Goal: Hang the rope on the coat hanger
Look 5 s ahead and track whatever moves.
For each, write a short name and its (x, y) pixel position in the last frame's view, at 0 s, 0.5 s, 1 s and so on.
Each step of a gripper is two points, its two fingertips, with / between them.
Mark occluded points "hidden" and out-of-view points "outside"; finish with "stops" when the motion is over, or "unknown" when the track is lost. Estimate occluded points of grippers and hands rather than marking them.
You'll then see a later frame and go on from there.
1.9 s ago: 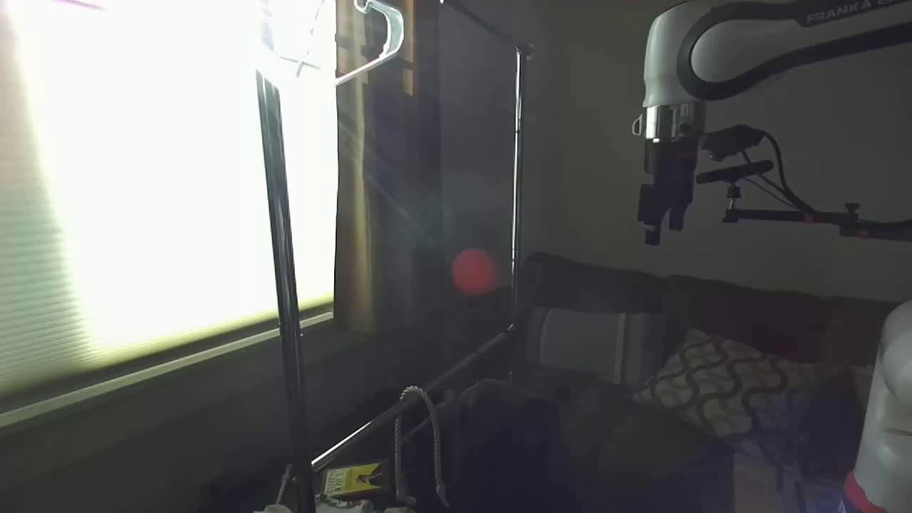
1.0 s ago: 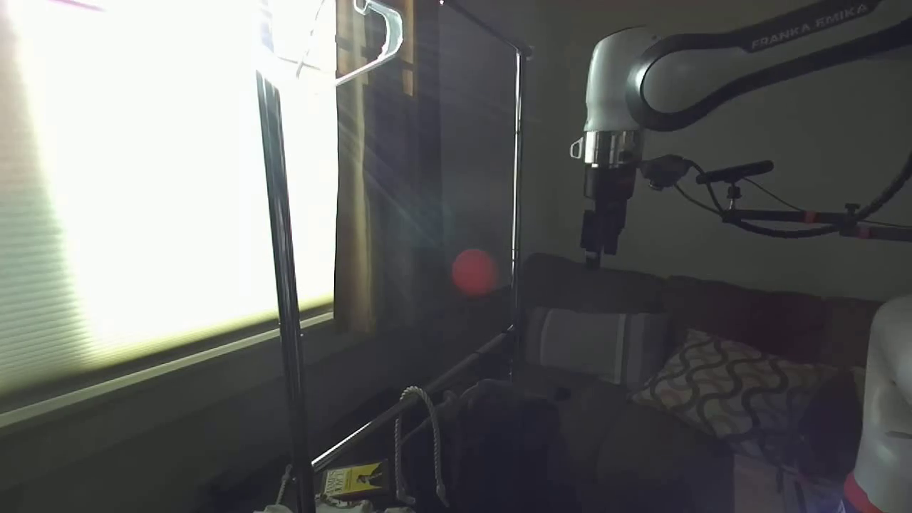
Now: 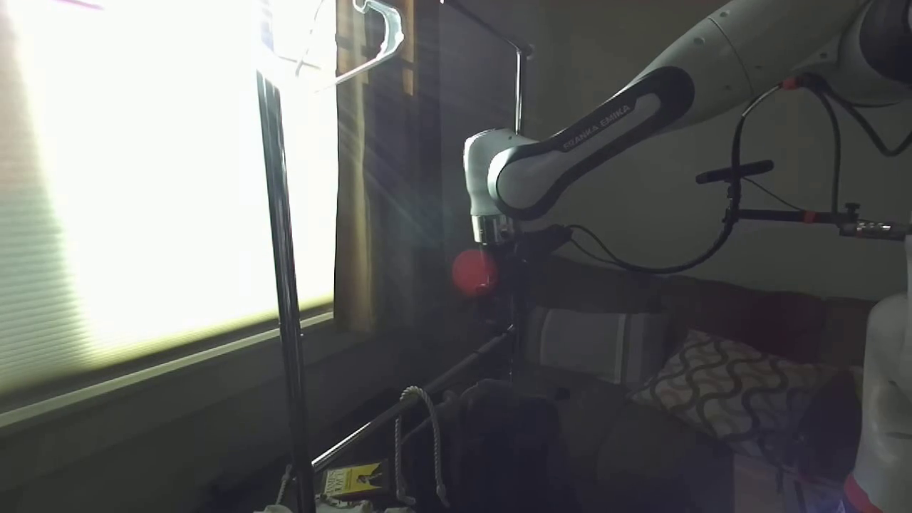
white twisted rope: (419, 445) (419, 445) (419, 445) (419, 445) (419, 445) (420, 445) (420, 445) (419, 415) (418, 385) (415, 325) (412, 265)
gripper: (521, 314)/(498, 334) (485, 325)/(464, 343) (442, 357)/(420, 378) (429, 365)/(405, 384) (424, 379)/(408, 391) (424, 384)/(411, 394) (423, 390)/(420, 393) (417, 375)/(414, 377) (435, 331)/(434, 333) (455, 264)/(458, 267) (443, 234)/(445, 237)

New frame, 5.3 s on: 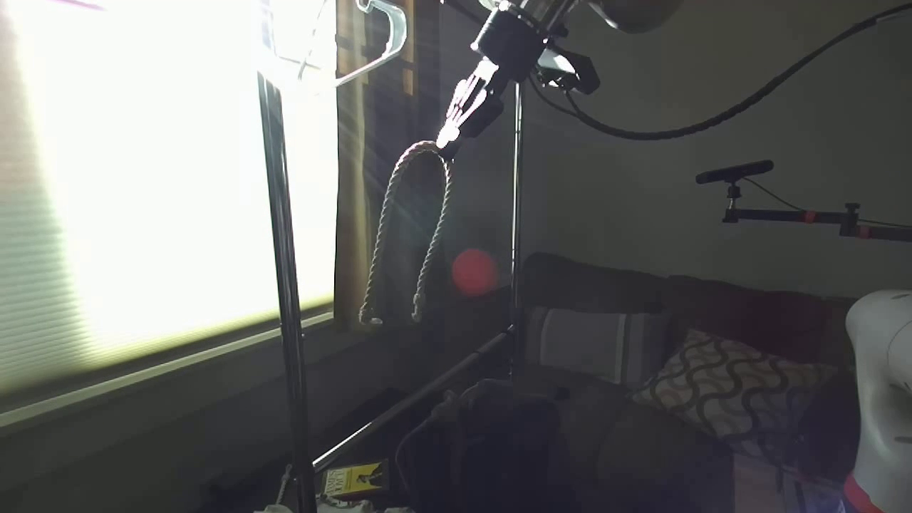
white twisted rope: (410, 225) (413, 168) (415, 111) (417, 55) (406, 27) (395, 28) (385, 28) (364, 26) (331, 30) (325, 59) (387, 65)
white plastic coat hanger: (343, 38) (343, 38) (343, 38) (343, 38) (343, 38) (340, 38) (337, 38) (324, 38) (311, 37) (305, 40) (352, 37)
gripper: (442, 156)/(444, 159) (468, 62)/(469, 64) (470, 19)/(470, 19) outside outside outside outside outside outside outside outside

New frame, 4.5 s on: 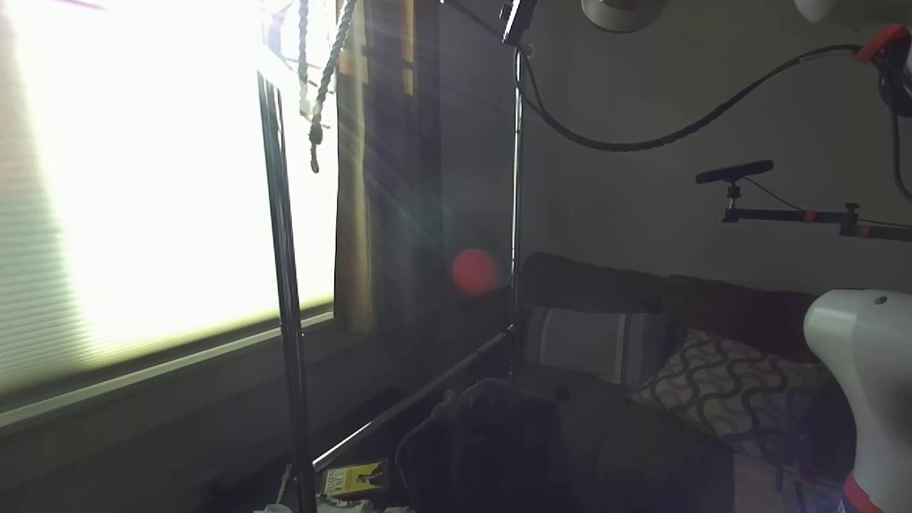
white twisted rope: (325, 61) (392, 65) (385, 51) (373, 37) (369, 40) (377, 36) (367, 28) (347, 24) (331, 19) (303, 31) (297, 54)
white plastic coat hanger: (305, 40) (356, 37) (353, 40) (343, 43) (327, 41) (340, 41) (337, 39) (327, 38) (315, 37) (305, 39) (295, 39)

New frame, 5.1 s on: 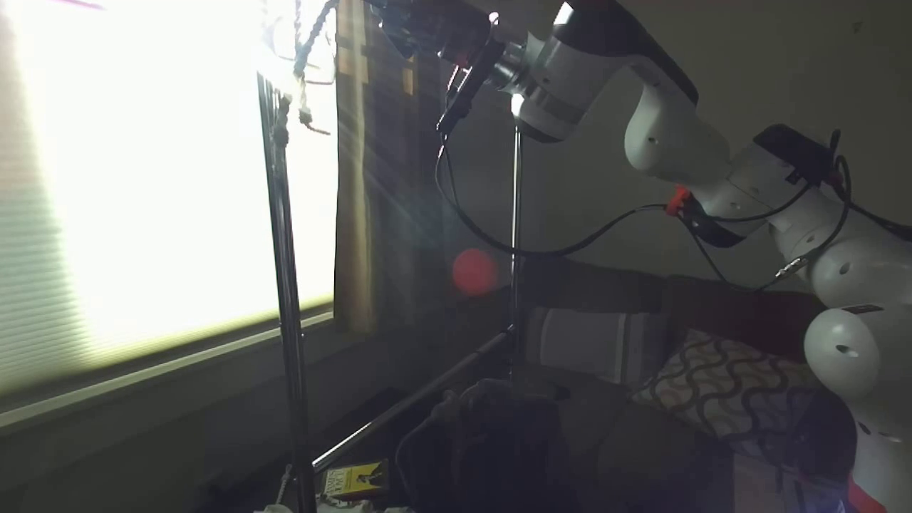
white twisted rope: (304, 60) (348, 105) (354, 106) (352, 68) (356, 40) (366, 34) (357, 34) (376, 42) (395, 34) (380, 11) hidden
white plastic coat hanger: (294, 38) (311, 37) (322, 38) (320, 38) (316, 38) (312, 38) (320, 38) (324, 38) (327, 38) stops
gripper: outside (378, 47)/(378, 41) (382, 44)/(382, 38) outside outside outside outside outside outside outside outside

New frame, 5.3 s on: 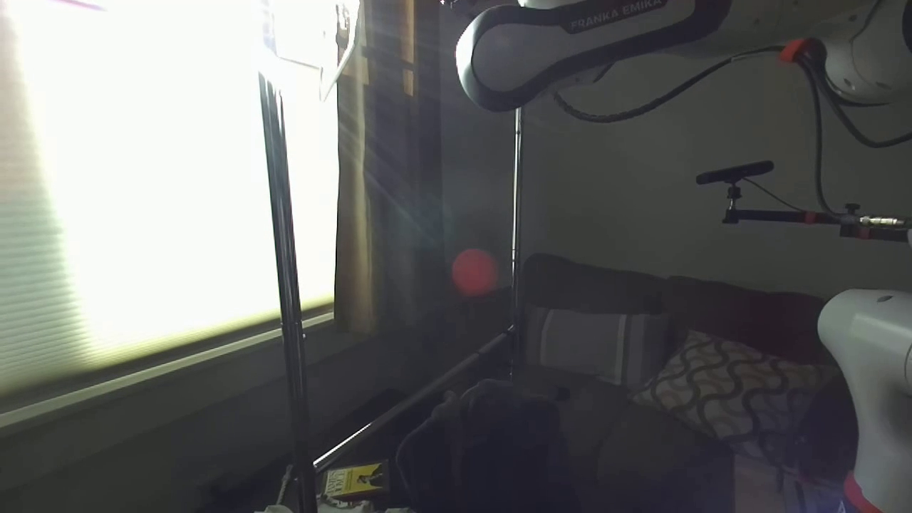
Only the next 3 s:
white twisted rope: hidden hidden hidden (364, 77) (375, 120) (381, 119) (363, 140)
gripper: outside outside outside (391, 5)/(389, 9) (402, 70)/(401, 74) (406, 45)/(404, 53) outside/(412, 5)

